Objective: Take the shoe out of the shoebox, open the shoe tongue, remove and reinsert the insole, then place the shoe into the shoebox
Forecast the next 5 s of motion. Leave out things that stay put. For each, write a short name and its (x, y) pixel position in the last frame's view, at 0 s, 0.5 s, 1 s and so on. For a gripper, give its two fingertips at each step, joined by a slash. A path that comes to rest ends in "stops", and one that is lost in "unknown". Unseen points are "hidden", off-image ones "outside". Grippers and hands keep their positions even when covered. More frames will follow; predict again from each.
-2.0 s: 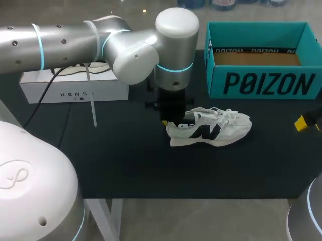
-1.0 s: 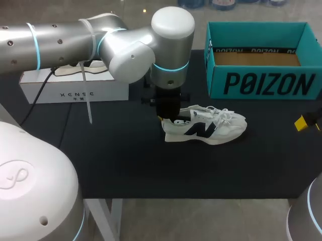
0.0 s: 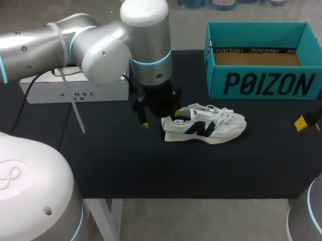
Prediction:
robot's left gripper: (173, 115)/(149, 125) (156, 124)/(138, 143) (153, 124)/(137, 145) (145, 120)/(131, 142) (143, 121)/(134, 145) (145, 121)/(141, 142) (153, 117)/(151, 137) (164, 119)/(162, 139) (163, 120)/(162, 140) (167, 120)/(167, 140) (170, 120)/(169, 139)

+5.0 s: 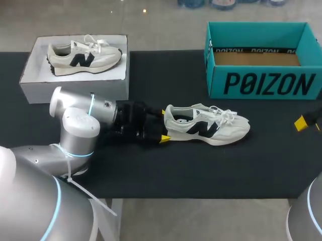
robot's right gripper: (297, 128)/(316, 128) (297, 128)/(316, 128) (297, 128)/(316, 128) (291, 125)/(311, 124) (240, 120)/(270, 117) (216, 110)/(247, 106) (207, 104)/(237, 97) (193, 106)/(222, 102) (186, 112)/(212, 107) (183, 114)/(209, 108) (186, 114)/(210, 109)

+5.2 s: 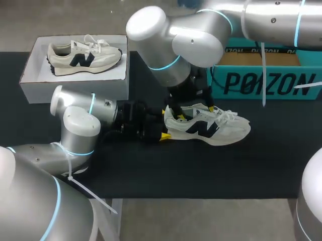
robot's right gripper: (186, 117)/(210, 111) (190, 122)/(212, 115) (198, 122)/(216, 116) (213, 116)/(214, 116) (224, 113)/(225, 112) (220, 109)/(225, 109) (229, 109)/(230, 109) (227, 107)/(236, 106) (203, 100)/(229, 93) (199, 112)/(218, 96) (203, 116)/(210, 97)

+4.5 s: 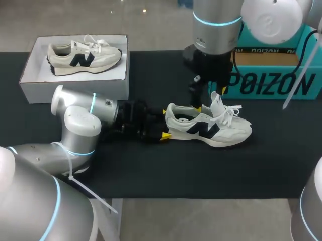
robot's right gripper: (199, 112)/(218, 96) (203, 116)/(210, 97) (200, 111)/(202, 105) (199, 110)/(199, 110) (200, 113)/(200, 113) (201, 111)/(201, 111) (201, 119)/(201, 119) (201, 126)/(203, 116) (200, 131)/(202, 122) (203, 131)/(203, 128) (202, 130)/(203, 130)

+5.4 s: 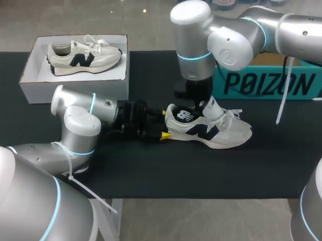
black insole: (208, 126) (204, 121) (195, 110) (190, 100) (193, 78) (205, 46) (212, 39) (216, 44) (218, 67) (216, 65) (216, 65)
robot's right gripper: (205, 121)/(205, 121) (204, 113)/(204, 112) (189, 106)/(189, 106) (188, 89)/(188, 89) (190, 73)/(191, 72) (199, 32)/(199, 31) (207, 17)/(207, 17) (209, 29)/(209, 28) (216, 50)/(216, 50) (220, 54)/(220, 54) (218, 55)/(219, 55)

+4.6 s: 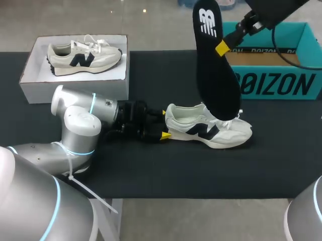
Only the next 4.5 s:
black insole: (216, 65) (216, 65) (216, 66) (216, 66) (216, 66) (216, 66) (219, 67) (222, 68) stops
robot's left gripper: (170, 121)/(170, 136) (170, 121)/(170, 136) (163, 120)/(163, 140) (156, 109)/(152, 129) (159, 102)/(152, 122) (161, 101)/(155, 121) (161, 101)/(155, 121) (171, 94)/(163, 114) (191, 89)/(185, 109) (195, 99)/(190, 116)
robot's right gripper: (218, 53)/(219, 53) (218, 55)/(219, 55) (218, 55)/(219, 55) (218, 55)/(218, 55) (218, 55)/(219, 55) (219, 56)/(219, 55) (226, 58)/(226, 58) stops

